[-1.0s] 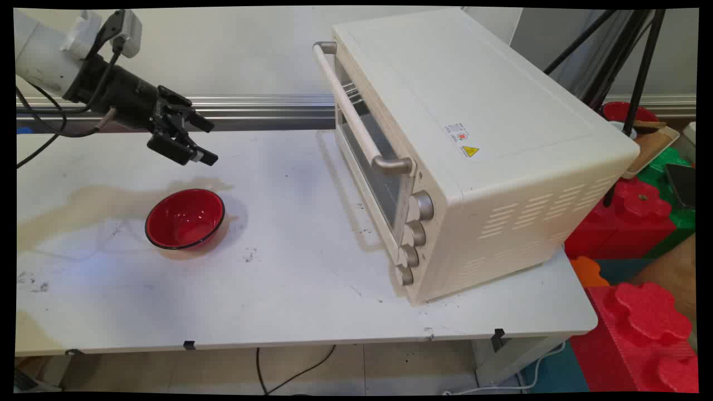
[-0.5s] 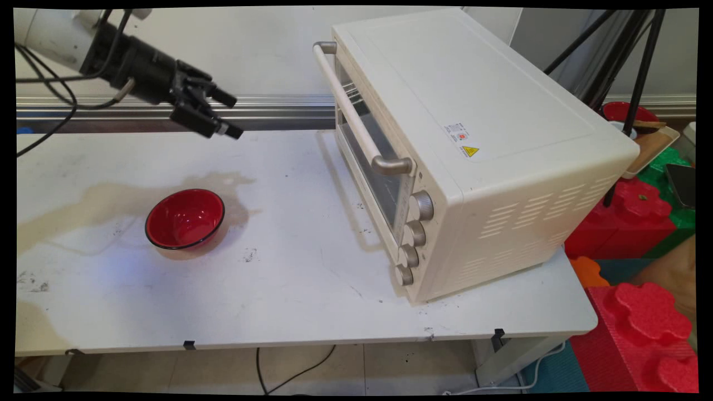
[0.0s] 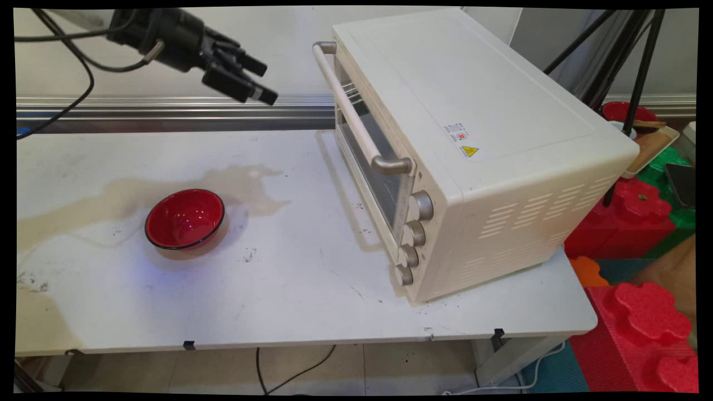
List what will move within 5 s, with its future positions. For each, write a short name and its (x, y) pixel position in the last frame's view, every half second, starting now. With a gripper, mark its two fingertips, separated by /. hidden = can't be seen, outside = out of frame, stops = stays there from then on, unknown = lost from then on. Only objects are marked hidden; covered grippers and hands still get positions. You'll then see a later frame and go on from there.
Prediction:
oven door with handle: (368, 145) (368, 145) (368, 145) (368, 145) (368, 145) (368, 145) (360, 148) (352, 151) (336, 159) (326, 171) (318, 183)
black robot gripper: (275, 99)/(265, 70) (313, 80)/(299, 53) (335, 80)/(322, 55) (351, 83)/(340, 65) (359, 85)/(346, 77) (366, 97)/(355, 93) (353, 110)/(343, 106) (338, 124)/(329, 120) (309, 147)/(301, 142) (290, 172)/(283, 166) (273, 198)/(267, 191)

